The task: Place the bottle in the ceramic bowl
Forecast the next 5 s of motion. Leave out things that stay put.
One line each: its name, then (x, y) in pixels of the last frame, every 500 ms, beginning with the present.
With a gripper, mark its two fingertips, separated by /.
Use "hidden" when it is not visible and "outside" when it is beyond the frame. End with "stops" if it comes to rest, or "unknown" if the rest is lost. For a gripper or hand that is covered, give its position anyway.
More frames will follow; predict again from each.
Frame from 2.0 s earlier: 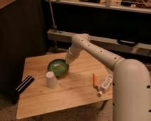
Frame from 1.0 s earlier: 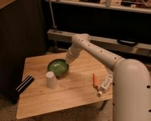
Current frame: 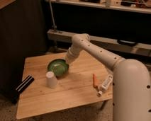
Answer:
robot's right gripper: (67, 63)/(66, 63) (67, 63)/(66, 63) (77, 62)/(76, 62) (92, 67)/(91, 66) (108, 72)/(101, 70) (108, 72)/(101, 70) (108, 72)/(101, 70) (109, 74)/(103, 71) (109, 74)/(103, 71) (113, 75)/(104, 70) (117, 78)/(102, 71)

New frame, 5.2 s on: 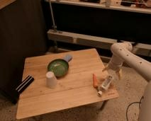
clear plastic bottle with white cap: (106, 85) (106, 85) (106, 85) (105, 85) (104, 85) (105, 85) (107, 81) (105, 74) (93, 65) (78, 59) (65, 59)
robot's right gripper: (117, 80)/(102, 73) (115, 82)/(101, 75) (114, 83)/(100, 76) (109, 82)/(101, 78) (105, 80)/(104, 80) (105, 80)/(105, 79) (108, 74)/(107, 74) (105, 69)/(104, 68) (90, 59)/(89, 59) (74, 53)/(73, 53) (58, 54)/(56, 54)

